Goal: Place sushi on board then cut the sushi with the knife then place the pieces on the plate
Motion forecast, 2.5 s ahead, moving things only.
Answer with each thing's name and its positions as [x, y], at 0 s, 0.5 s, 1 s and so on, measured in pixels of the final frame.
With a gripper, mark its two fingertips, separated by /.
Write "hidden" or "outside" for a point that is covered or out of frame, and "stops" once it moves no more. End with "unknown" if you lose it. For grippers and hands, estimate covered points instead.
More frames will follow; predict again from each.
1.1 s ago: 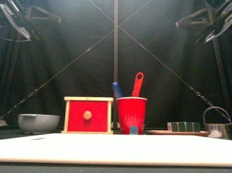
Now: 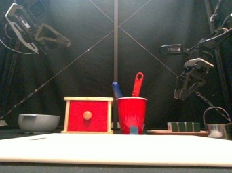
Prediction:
green toy sushi roll: [184, 127] [184, 127] [184, 127] [184, 127] [179, 105] [182, 92]
right gripper: [176, 98]/[182, 100] [178, 111]/[184, 116] [179, 123]/[185, 127] [183, 129]/[187, 131] [177, 105]/[179, 108] [179, 92]/[178, 93]

